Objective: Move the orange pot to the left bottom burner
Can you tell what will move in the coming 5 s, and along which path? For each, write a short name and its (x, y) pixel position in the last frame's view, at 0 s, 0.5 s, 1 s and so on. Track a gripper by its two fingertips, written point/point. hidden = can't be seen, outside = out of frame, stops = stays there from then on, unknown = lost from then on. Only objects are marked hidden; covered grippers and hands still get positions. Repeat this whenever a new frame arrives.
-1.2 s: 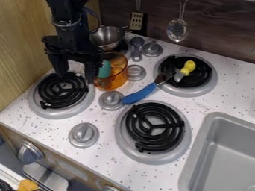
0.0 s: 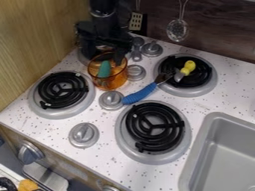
orange translucent pot: (108, 71) (108, 71) (108, 71) (108, 71) (108, 71) (105, 68) (96, 57) (81, 59) (62, 70) (58, 80) (63, 88)
teal toy cucumber: (104, 73) (104, 73) (104, 73) (104, 73) (104, 73) (100, 70) (91, 58) (76, 61) (58, 72) (53, 82) (59, 91)
black robot gripper: (89, 59)/(118, 65) (104, 59)/(129, 66) (108, 59)/(135, 67) (110, 67)/(132, 74) (112, 75)/(129, 81) (118, 77)/(124, 80) (111, 68)/(117, 71) (98, 71)/(104, 74) (81, 82)/(86, 85) (77, 91)/(82, 93) (81, 98)/(86, 100)

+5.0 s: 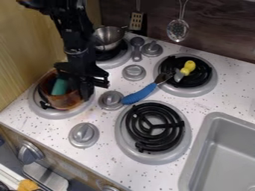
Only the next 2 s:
black robot gripper: (81, 98)/(86, 100) (78, 88)/(90, 93) (74, 79)/(93, 86) (71, 69)/(97, 79) (94, 58)/(122, 68)

